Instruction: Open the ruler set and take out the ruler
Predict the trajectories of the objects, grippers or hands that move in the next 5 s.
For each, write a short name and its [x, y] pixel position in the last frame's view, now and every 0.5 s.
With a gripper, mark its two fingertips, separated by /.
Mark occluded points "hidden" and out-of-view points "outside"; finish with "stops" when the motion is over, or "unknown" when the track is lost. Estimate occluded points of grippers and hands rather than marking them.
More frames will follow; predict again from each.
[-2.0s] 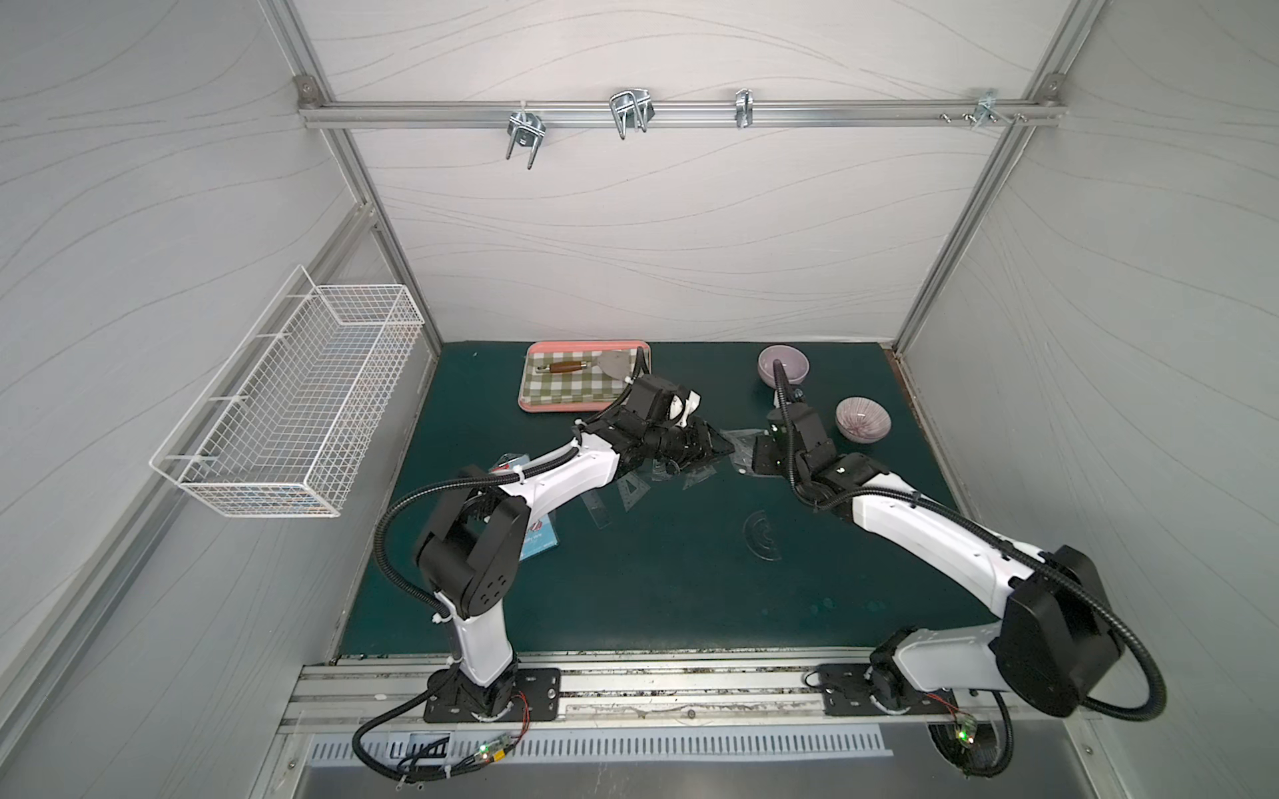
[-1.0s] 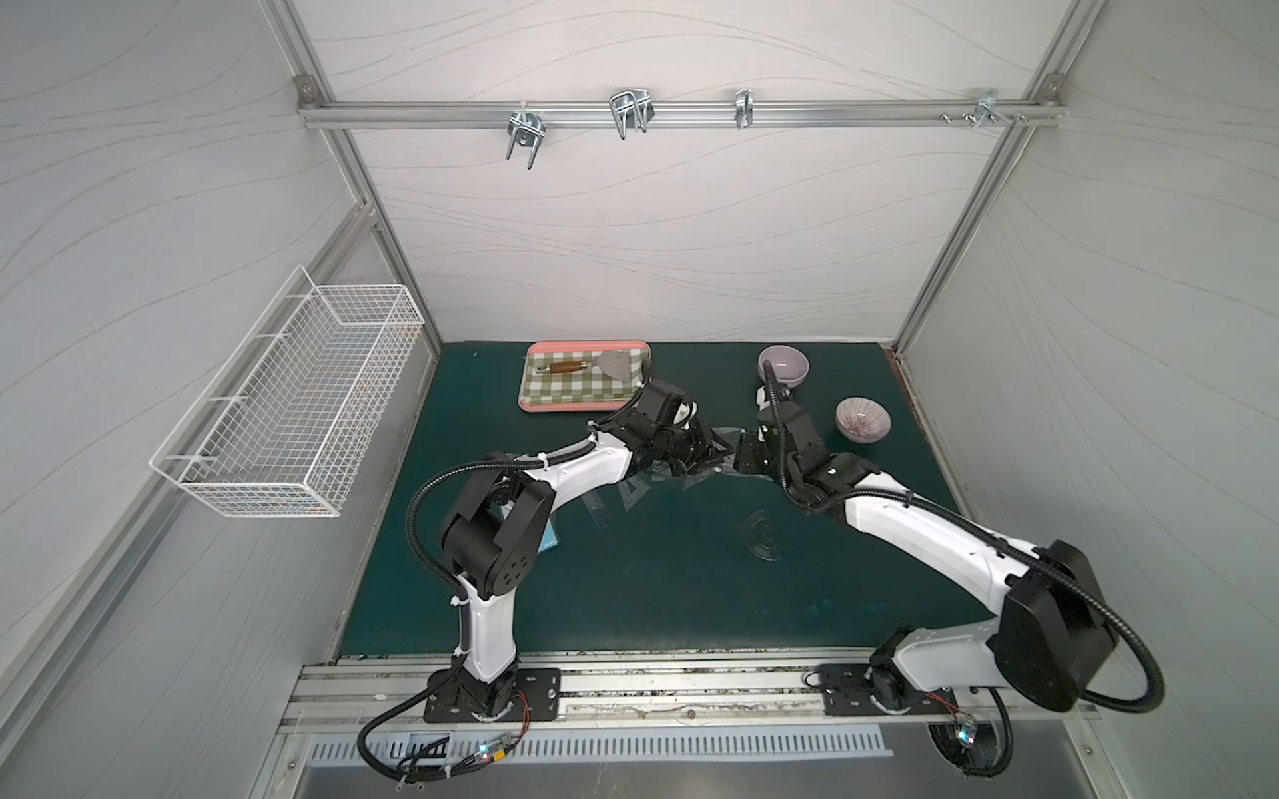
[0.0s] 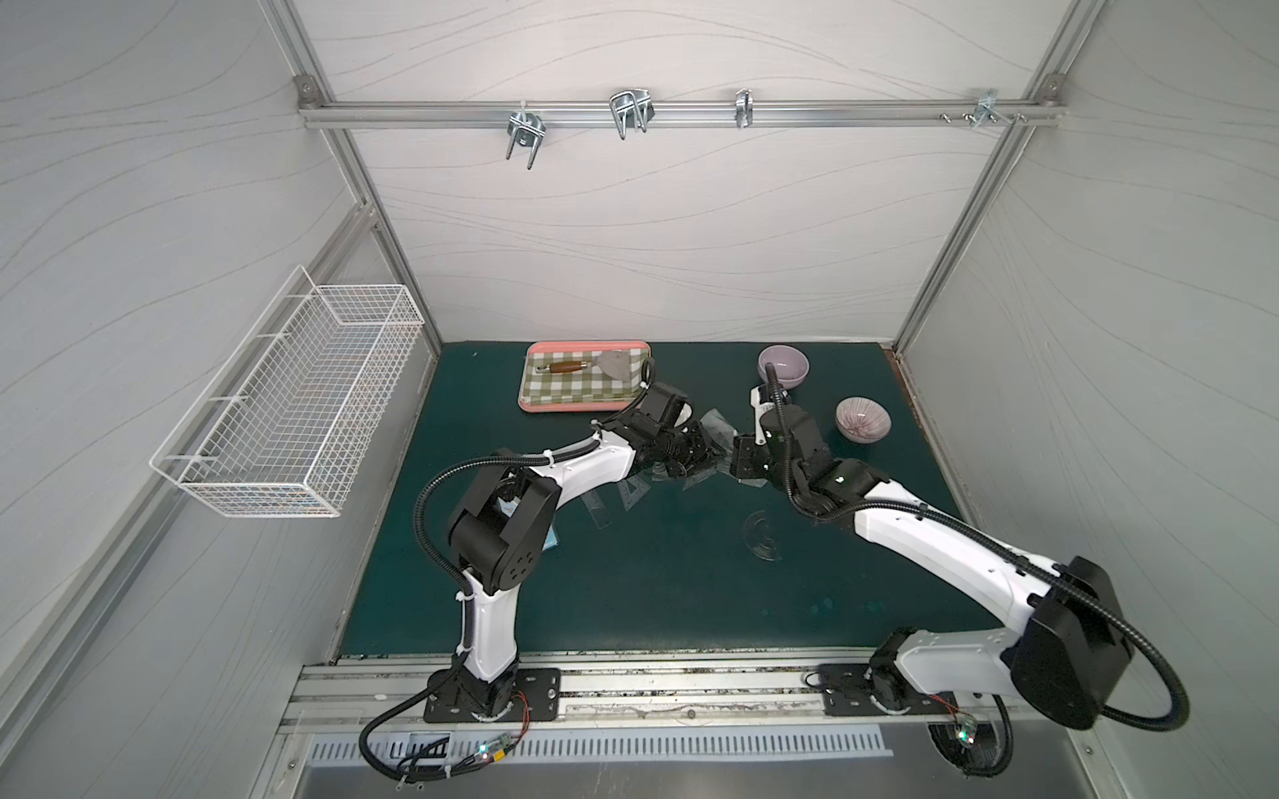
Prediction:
clear plastic pouch: [731, 447] [731, 445] [733, 449] [738, 446] [752, 444] [768, 442] [783, 433] stops
narrow clear set square: [729, 449] [729, 447] [731, 451] [735, 450] [740, 453] [745, 450] [735, 459] [721, 497] [721, 547] stops
wide clear set square: [725, 447] [725, 445] [727, 449] [731, 448] [736, 449] [739, 446] [731, 455] [717, 493] [717, 543] stops
clear straight ruler: [733, 451] [733, 449] [735, 453] [740, 450] [754, 448] [770, 446] [785, 437] stops
left gripper: [723, 449]/[719, 457] [725, 445]/[721, 455] [730, 452]/[726, 460] [733, 455]/[729, 461] [735, 457]/[733, 463] [739, 453]/[737, 457] [735, 465]/[733, 469] [721, 503]/[719, 507] [715, 547]/[713, 551] stops
right gripper: [731, 459]/[731, 467] [731, 459]/[731, 467] [731, 459]/[731, 467] [735, 458]/[735, 466] [748, 454]/[748, 462] [766, 447]/[766, 455] [771, 443]/[771, 451] stops

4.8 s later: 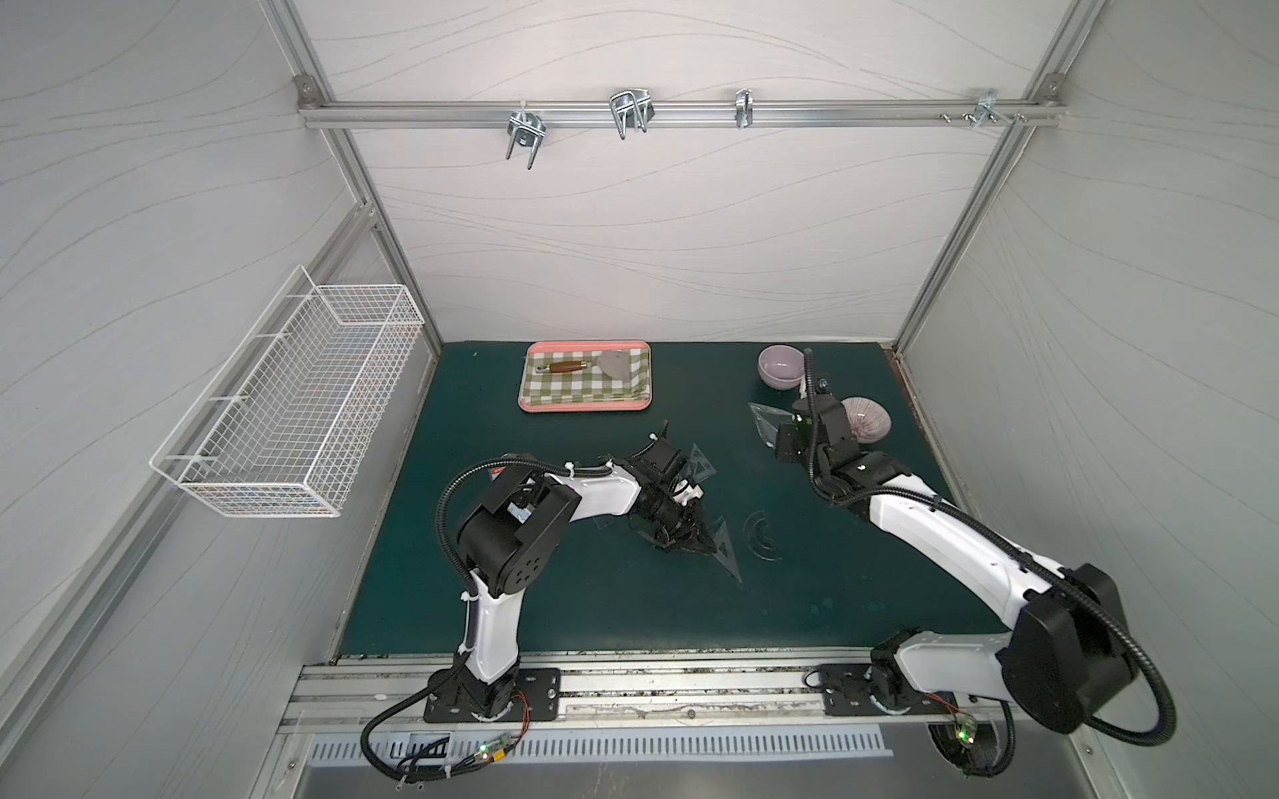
clear plastic pouch: [777, 427] [777, 427] [777, 427] [777, 427] [777, 427] [758, 432] [729, 443] [719, 443] stops
wide clear set square: [721, 547] [713, 547] [690, 549] [674, 553] stops
clear straight ruler: [777, 431] [777, 431] [777, 431] [777, 431] [777, 431] [758, 436] [729, 447] [719, 447] [715, 445] stops
left gripper: [717, 547]/[713, 553] [712, 547]/[707, 553] [681, 547]/[679, 551] [665, 549]/[664, 553] [658, 553]/[653, 561] [675, 484]/[669, 495] [697, 439]/[693, 451] [717, 437]/[712, 447] [713, 451]/[707, 459] [715, 439]/[709, 447] [716, 434]/[710, 442]
right gripper: [777, 439]/[777, 447] [777, 439]/[777, 447] [777, 439]/[777, 447] [777, 439]/[777, 447] [777, 439]/[777, 447] [762, 446]/[762, 454] [737, 453]/[737, 461] [727, 451]/[727, 459] [723, 449]/[723, 457] [723, 449]/[725, 461] [717, 443]/[723, 472]

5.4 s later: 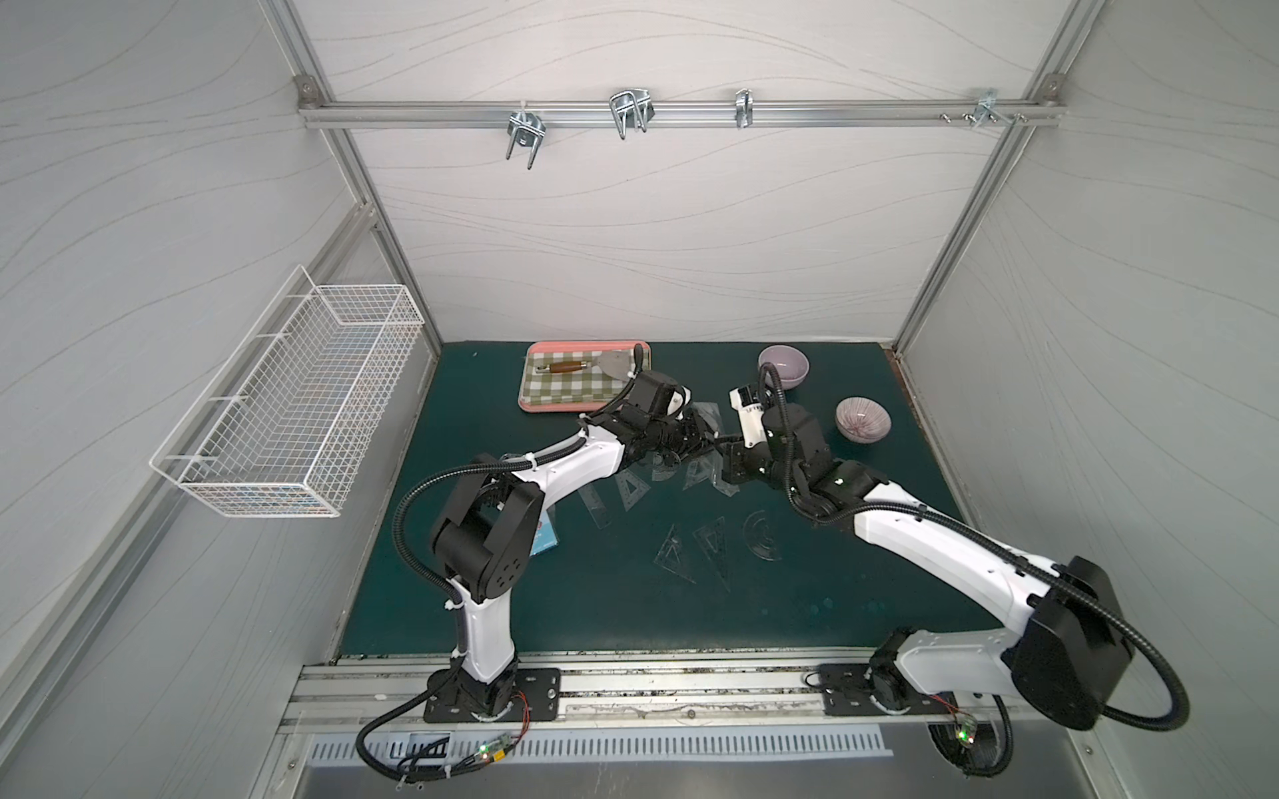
clear plastic pouch: [712, 447] [719, 449] [718, 450] [717, 451] [715, 451] [714, 438] [713, 428] [711, 421] [710, 414] [718, 431] [725, 442]
right gripper: [715, 443]/[723, 473] [718, 442]/[724, 474] [722, 443]/[728, 476] [726, 444]/[732, 479] [729, 446]/[736, 484] [725, 447]/[742, 487] [729, 442]/[751, 483] [741, 431]/[763, 468] [754, 419]/[776, 453] [765, 375]/[772, 404] [756, 363]/[755, 385]

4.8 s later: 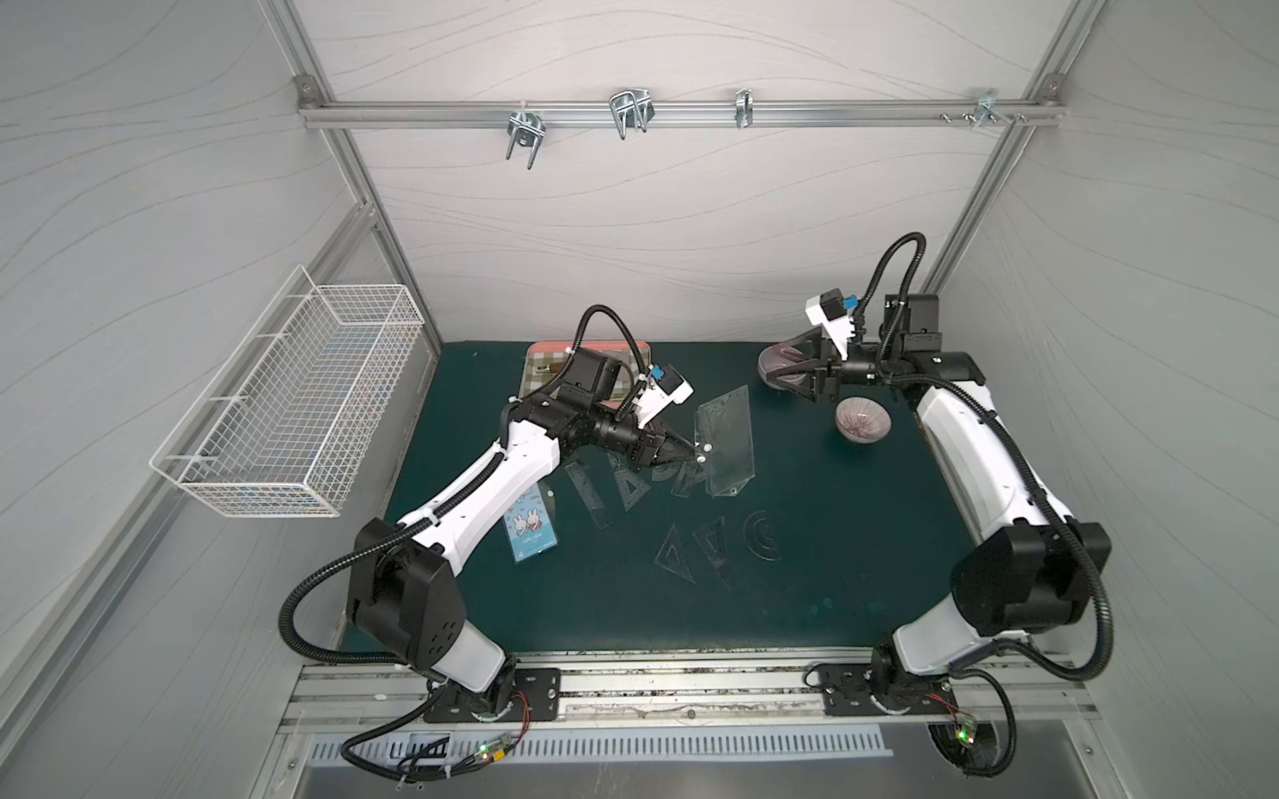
clear plastic pouch: [723, 441] [727, 443] [726, 439] [752, 423] [778, 440] [783, 452] [788, 464] stops
clear straight ruler: [693, 459] [693, 459] [693, 452] [685, 448] [657, 523] [652, 534] [647, 545] stops
left gripper: [703, 451]/[701, 457] [705, 451]/[703, 457] [701, 447]/[699, 453] [685, 452]/[683, 458] [658, 514]/[656, 520] [653, 527]/[651, 533] [648, 540]/[646, 546] [643, 542]/[640, 553] [626, 518]/[624, 531] [565, 442]/[569, 458] [530, 443]/[537, 459]
right gripper: [771, 350]/[769, 376] [738, 378]/[739, 397] [741, 388]/[743, 394] [776, 386]/[778, 392] [790, 405]/[793, 412] [774, 421]/[782, 432] [758, 437]/[770, 453] [741, 444]/[759, 466] [745, 443]/[761, 465] [781, 435]/[790, 458] [810, 445]/[814, 469]

